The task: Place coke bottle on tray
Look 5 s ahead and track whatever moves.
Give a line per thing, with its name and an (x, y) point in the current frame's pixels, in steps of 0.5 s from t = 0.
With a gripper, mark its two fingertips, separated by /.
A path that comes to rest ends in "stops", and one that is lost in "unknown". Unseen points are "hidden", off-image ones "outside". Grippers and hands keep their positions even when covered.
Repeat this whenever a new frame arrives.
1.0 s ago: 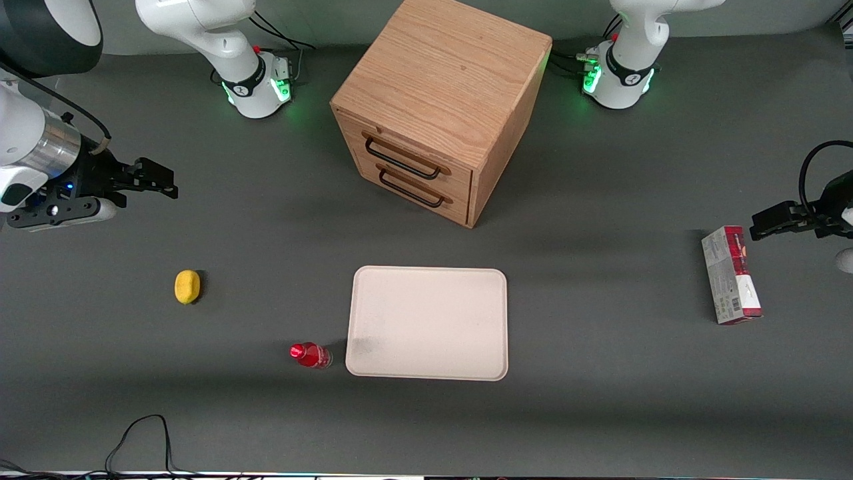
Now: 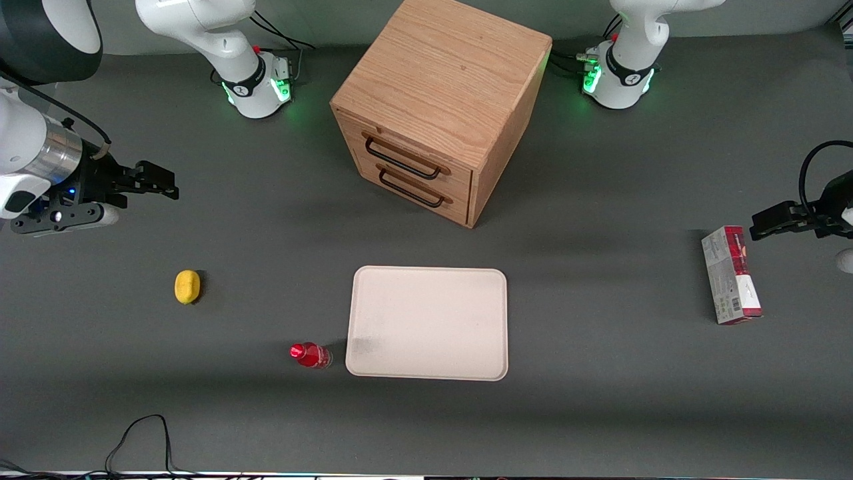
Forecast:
red coke bottle: (311, 355) (311, 355) (311, 355) (311, 355) (311, 355) (311, 355) (312, 355) (312, 351) (287, 324) (251, 283) (264, 276)
gripper: (129, 203)/(176, 195) (127, 212)/(176, 204) (169, 262)/(219, 255) (241, 326)/(287, 326) (265, 340)/(307, 340) (282, 351)/(322, 351) (289, 354)/(317, 353) (296, 354)/(309, 354) (260, 328)/(275, 328) (219, 272)/(235, 272) (228, 272)/(244, 273)

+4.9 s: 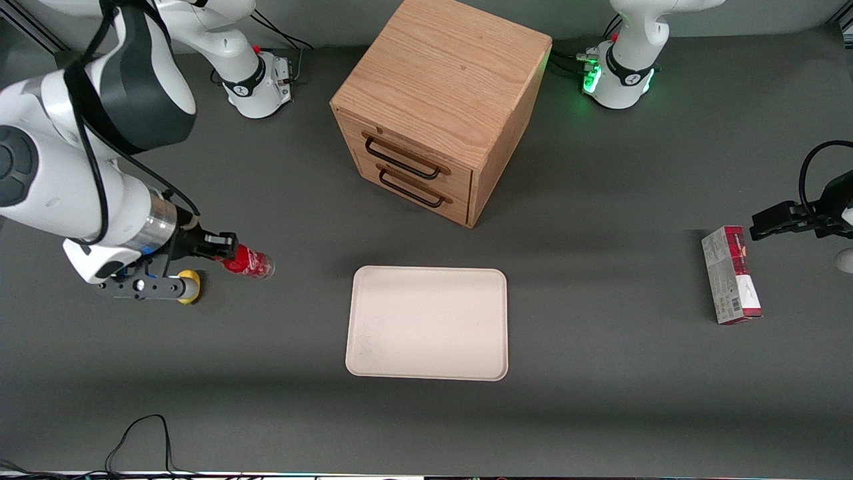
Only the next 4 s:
red coke bottle: (247, 260) (313, 320) (348, 343) (357, 347) stops
gripper: (218, 256)/(234, 257) (296, 323)/(311, 327) (328, 339)/(341, 342) (342, 340)/(355, 343) (330, 342)/(364, 350) (311, 334)/(353, 341) (226, 280)/(271, 278) (179, 209)/(224, 204) (134, 192)/(180, 184)

